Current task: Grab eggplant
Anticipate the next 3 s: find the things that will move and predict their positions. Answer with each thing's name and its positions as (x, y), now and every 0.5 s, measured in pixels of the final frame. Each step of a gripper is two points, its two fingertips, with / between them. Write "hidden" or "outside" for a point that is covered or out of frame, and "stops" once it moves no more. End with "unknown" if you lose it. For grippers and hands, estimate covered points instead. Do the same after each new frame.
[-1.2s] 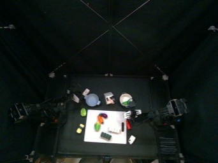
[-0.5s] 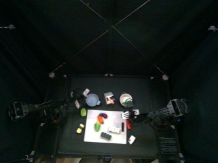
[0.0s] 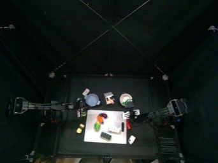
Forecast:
orange toy carrot: (100, 119) (100, 119) (100, 119) (100, 119) (99, 120) (97, 120) (95, 120)
left gripper: (79, 116)/(78, 103) (83, 117)/(83, 104) (87, 118)/(88, 105) (91, 119)/(93, 108) (94, 120)/(95, 109) stops

